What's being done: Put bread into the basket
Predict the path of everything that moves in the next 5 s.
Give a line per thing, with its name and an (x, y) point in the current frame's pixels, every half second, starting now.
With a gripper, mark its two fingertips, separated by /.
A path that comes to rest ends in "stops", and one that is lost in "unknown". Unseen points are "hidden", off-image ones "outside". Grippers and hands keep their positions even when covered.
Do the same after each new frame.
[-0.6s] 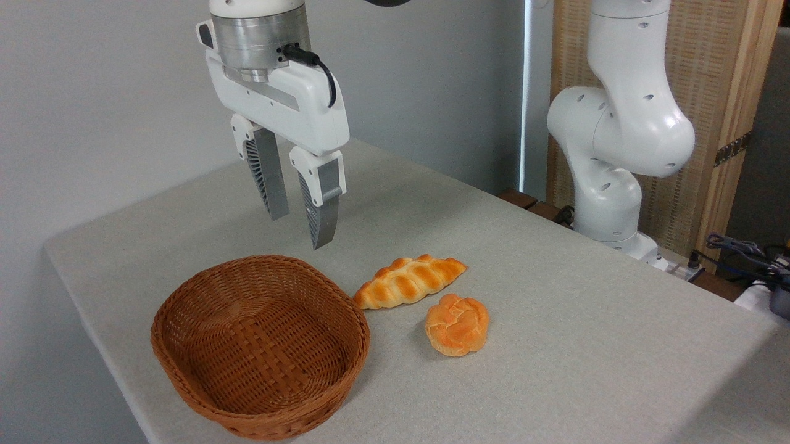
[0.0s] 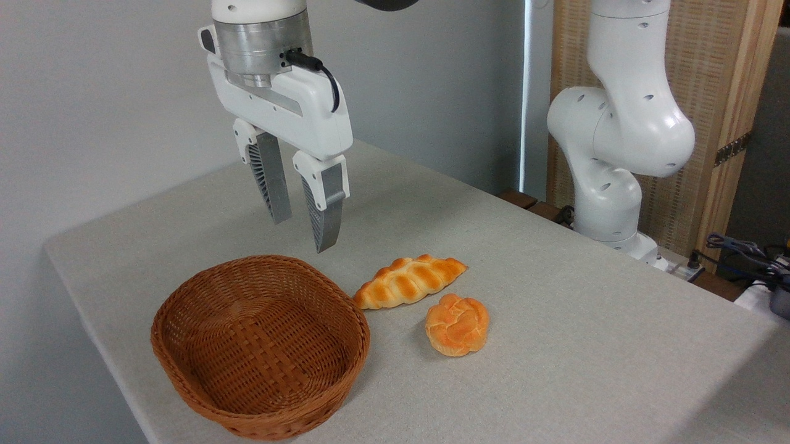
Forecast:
long ridged bread roll: (409, 281) (409, 281) (409, 281) (409, 281) (409, 281) (406, 269) (363, 239) (272, 273) (251, 300) (255, 332) (255, 332)
white gripper with gray fingers: (283, 221)/(326, 249) (333, 235)/(369, 264) (384, 249)/(412, 279) (398, 261)/(421, 287) (400, 271)/(417, 288) (397, 259)/(414, 274) (357, 228)/(374, 242) (271, 261)/(288, 278) (247, 278)/(267, 301) (250, 257)/(275, 294) (275, 212)/(311, 242)

